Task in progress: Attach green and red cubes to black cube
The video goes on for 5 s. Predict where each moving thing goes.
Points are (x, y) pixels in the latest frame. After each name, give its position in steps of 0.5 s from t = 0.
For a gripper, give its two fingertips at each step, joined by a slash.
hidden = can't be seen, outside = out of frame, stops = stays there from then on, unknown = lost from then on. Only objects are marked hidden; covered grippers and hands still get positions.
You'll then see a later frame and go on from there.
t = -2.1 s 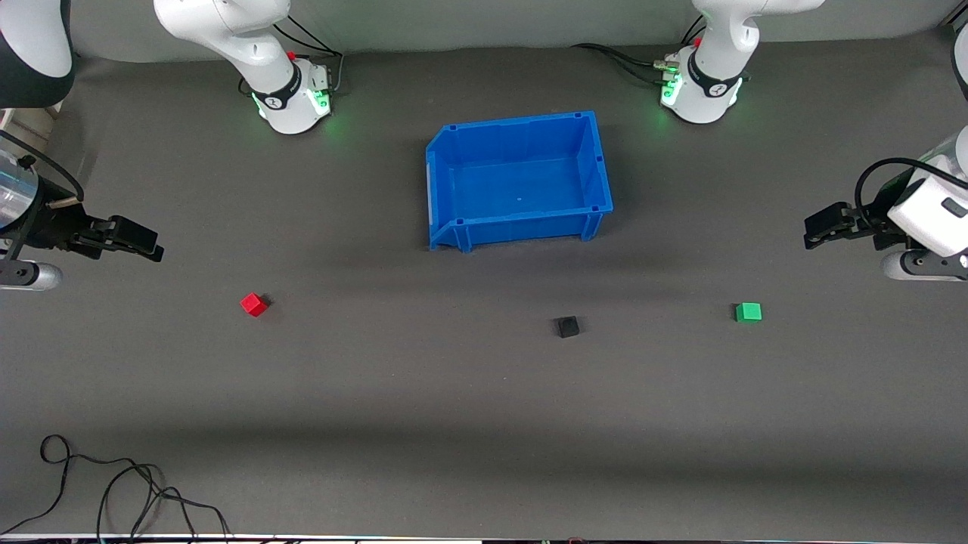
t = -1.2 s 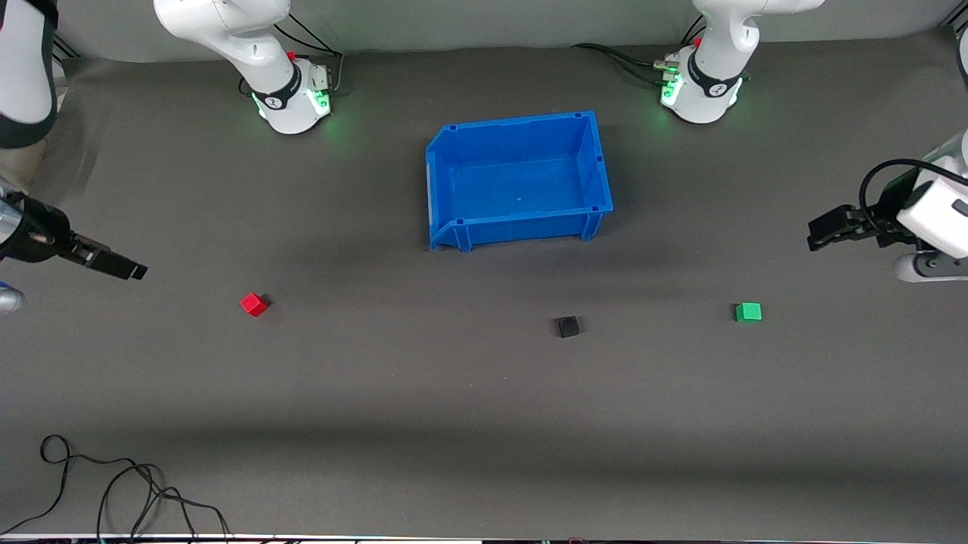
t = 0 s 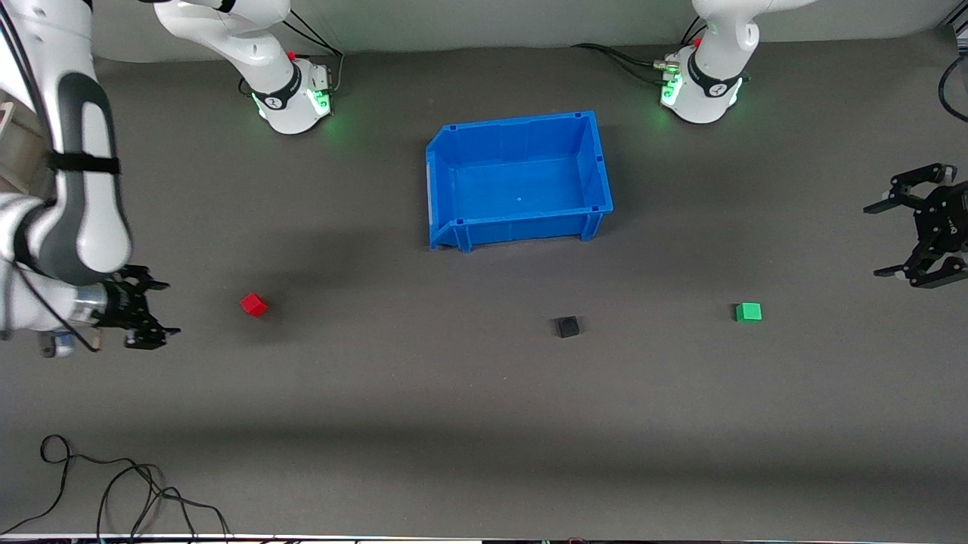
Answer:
red cube: (254, 305) (254, 305) (254, 305) (254, 304) (253, 301) (270, 304) (339, 318) (405, 327) (465, 330) (525, 332) (527, 334)
green cube: (749, 313) (749, 313) (749, 313) (749, 313) (749, 313) (746, 315) (730, 332) (699, 338) (644, 331) (590, 324) (577, 325)
robot's left gripper: (877, 272)/(867, 215) (836, 299)/(825, 248) (797, 323)/(786, 279) (772, 326)/(763, 287) (762, 327)/(754, 289) (754, 319)/(750, 298) (755, 332)/(751, 316) (693, 352)/(690, 336) (620, 347)/(618, 331) (592, 334)/(590, 318) (578, 332)/(575, 317)
robot's right gripper: (168, 289)/(177, 330) (231, 295)/(236, 333) (226, 285)/(242, 317) (238, 291)/(253, 316) (244, 298)/(251, 311) (257, 298)/(264, 313) (331, 310)/(334, 328) (406, 332)/(406, 351) (478, 340)/(477, 358) (526, 328)/(526, 344) (524, 332)/(523, 348)

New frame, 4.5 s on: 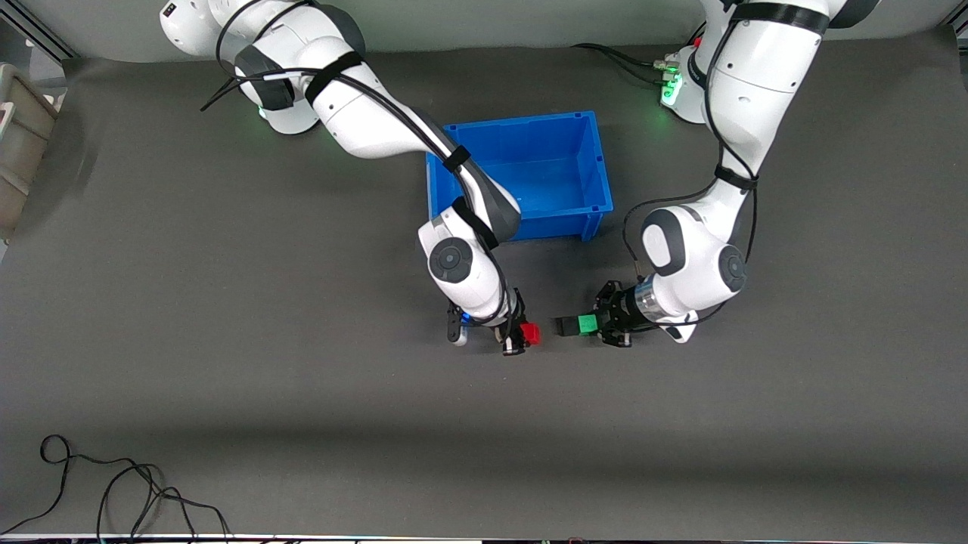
green cube: (587, 323) (577, 325) (567, 327) (559, 328) stops
black cube: (567, 326) (558, 329) (548, 331) stops
robot's left gripper: (591, 333)/(589, 318) (577, 332)/(574, 317) (570, 338)/(566, 323) (562, 336)/(559, 321) (561, 338)/(557, 320) (596, 361)/(590, 320) (697, 339)/(712, 300) (768, 283)/(805, 257) (791, 254)/(849, 252) (809, 246)/(871, 248) (818, 245)/(882, 245)
robot's right gripper: (525, 329)/(525, 345) (525, 332)/(524, 348) (526, 327)/(526, 345) (518, 315)/(518, 354) (477, 322)/(480, 366) (322, 330)/(342, 371) (171, 315)/(207, 342) (142, 298)/(182, 315) (119, 282)/(162, 297) (90, 254)/(135, 265) (103, 238)/(149, 248)

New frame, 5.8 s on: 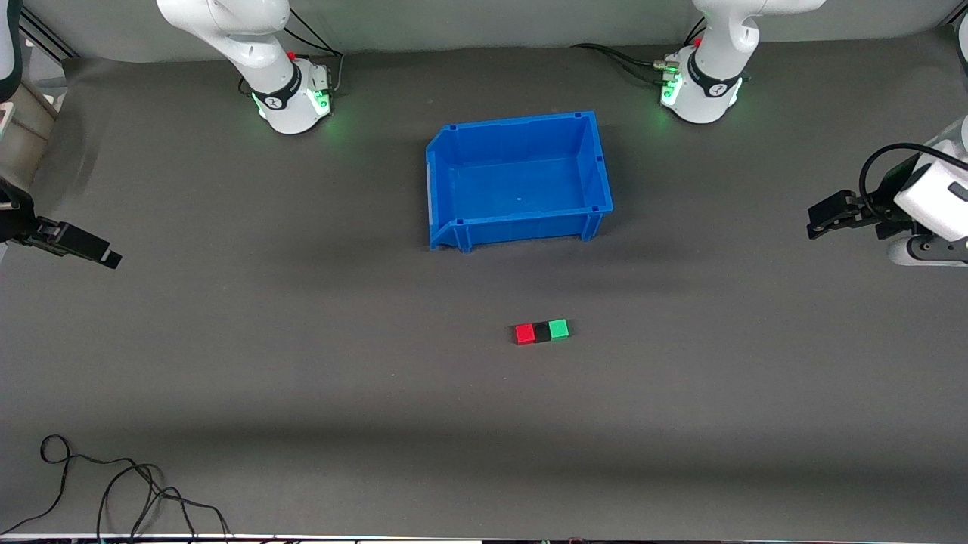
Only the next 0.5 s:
robot's right gripper: (69, 252)/(117, 263) (91, 253)/(143, 260)

